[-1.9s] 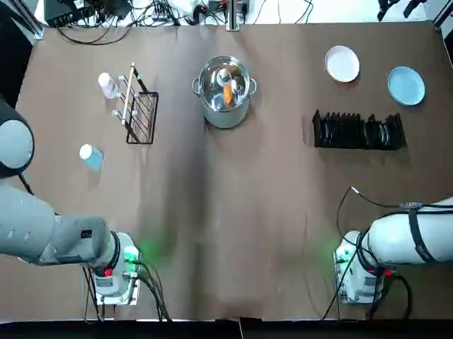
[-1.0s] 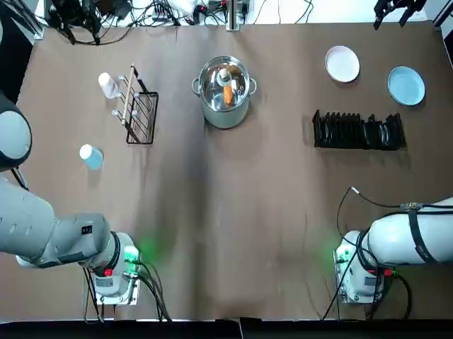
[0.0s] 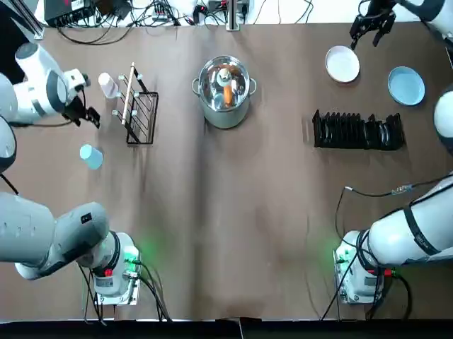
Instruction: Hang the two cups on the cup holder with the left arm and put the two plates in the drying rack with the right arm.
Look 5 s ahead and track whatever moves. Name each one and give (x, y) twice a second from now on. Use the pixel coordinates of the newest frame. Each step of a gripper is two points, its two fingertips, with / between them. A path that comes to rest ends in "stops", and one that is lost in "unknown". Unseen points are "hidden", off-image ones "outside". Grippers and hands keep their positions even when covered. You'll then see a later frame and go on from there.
light blue cup: (91, 157) (91, 157) (91, 157) (91, 157) (91, 157) (88, 141) (85, 122) (84, 104) (93, 90) (99, 87) (103, 92)
light blue plate: (406, 86) (406, 86) (406, 86) (406, 86) (406, 86) (406, 86) (406, 86) (405, 85) (398, 80) (400, 67) (406, 63)
left gripper: (79, 126)/(98, 128) (80, 136)/(99, 137) (81, 146)/(100, 146) (81, 151)/(100, 152) (80, 156)/(98, 157) (78, 141)/(95, 141) (76, 122)/(93, 123) (75, 105)/(93, 105) (85, 91)/(102, 91) (91, 88)/(109, 88) (95, 93)/(113, 93)
right gripper: (352, 50)/(374, 47) (350, 52)/(368, 51) (348, 55)/(362, 55) (378, 56)/(391, 57) (409, 75)/(419, 76) (414, 84)/(424, 85) (416, 91)/(424, 92) (417, 94)/(423, 95) (414, 84)/(417, 85) (419, 66)/(421, 67) (426, 54)/(428, 55)

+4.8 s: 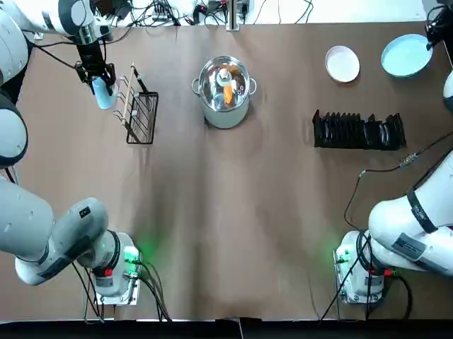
light blue cup: (101, 93) (105, 91) (109, 89) (110, 90) (113, 91) (115, 92) (115, 93) (122, 99) stops
light blue plate: (407, 55) (406, 75) (404, 94) (402, 106) (394, 109) (390, 113) (386, 118) (388, 126) stops
left gripper: (93, 94)/(112, 95) (97, 92)/(115, 92) (101, 91)/(118, 89) (102, 92)/(119, 88) (105, 95)/(122, 90) (107, 97)/(124, 90) (108, 98)/(125, 91) (104, 88)/(126, 80) (96, 72)/(117, 70) (96, 68)/(116, 71) (96, 74)/(114, 78)
right gripper: (427, 49)/(430, 49) (423, 62)/(425, 62) (418, 75)/(421, 75) (413, 85)/(416, 86) (404, 87)/(407, 88) (401, 91)/(404, 92) (397, 97)/(400, 97) (390, 99)/(398, 100) (388, 95)/(395, 91) (370, 80)/(378, 77) (356, 73)/(363, 75)

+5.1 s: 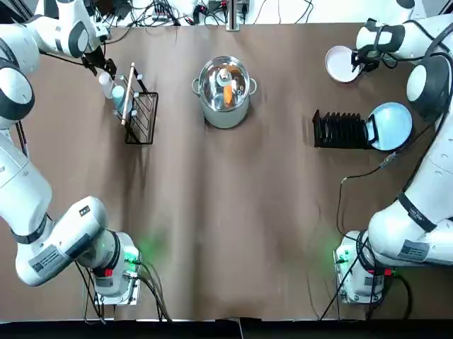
white cup: (108, 85) (108, 85) (108, 85) (108, 83) (105, 68) (107, 58) (115, 58) (119, 60) (118, 64) (115, 68) (116, 71)
white plate: (343, 64) (343, 64) (343, 64) (344, 62) (358, 64) (372, 72) (383, 85) (387, 99) (379, 107) (376, 112) (371, 114)
left gripper: (96, 76)/(113, 80) (97, 78)/(114, 83) (98, 80)/(115, 85) (98, 77)/(114, 81) (97, 66)/(112, 66) (99, 59)/(115, 55) (108, 59)/(123, 54) (112, 62)/(127, 56) (111, 68)/(126, 61) (107, 70)/(123, 65) (109, 74)/(124, 69)
right gripper: (352, 72)/(360, 75) (354, 72)/(359, 74) (355, 71)/(357, 73) (358, 68)/(360, 70) (375, 61)/(378, 62) (390, 60)/(392, 61) (397, 67)/(400, 68) (399, 77)/(402, 77) (391, 84)/(394, 85) (385, 89)/(388, 90) (380, 92)/(383, 93)

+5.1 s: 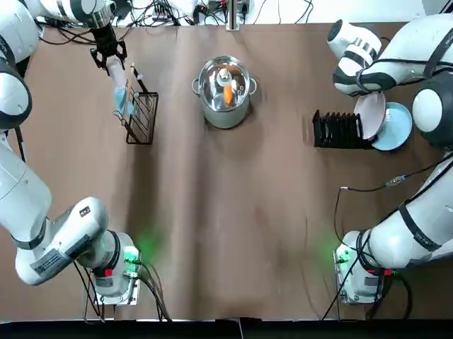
white cup: (116, 71) (117, 73) (116, 71) (115, 69) (117, 71) (118, 73) (119, 71) (121, 73) (121, 74) (120, 79) (121, 81)
white plate: (370, 115) (373, 123) stops
left gripper: (109, 76)/(125, 70) (110, 76)/(125, 70) (109, 74)/(124, 68) (107, 71)/(123, 65) (110, 73)/(125, 67) (110, 75)/(126, 70) (112, 73)/(127, 69) (114, 76)/(130, 71) (114, 76)/(130, 71) (111, 72)/(131, 66) (106, 65)/(127, 58)
right gripper: (379, 93)/(382, 93) (370, 99)/(377, 98) (362, 94)/(371, 91) (354, 85)/(364, 82) (352, 67)/(362, 65) (359, 38)/(376, 37) (348, 27)/(373, 23) (360, 25)/(387, 22) (369, 33)/(397, 32) (375, 36)/(403, 36) (381, 31)/(409, 32)

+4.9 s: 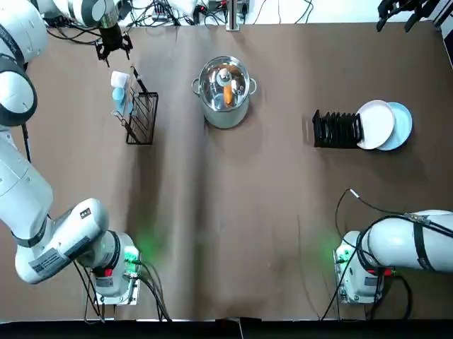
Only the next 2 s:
left gripper: (108, 67)/(129, 60) (102, 58)/(123, 54) (96, 44)/(118, 48) (90, 30)/(116, 32) (85, 18)/(113, 18)
right gripper: (379, 32)/(407, 32) (388, 29)/(416, 32) (395, 27)/(424, 31) (390, 29)/(419, 31) (386, 31)/(414, 32)

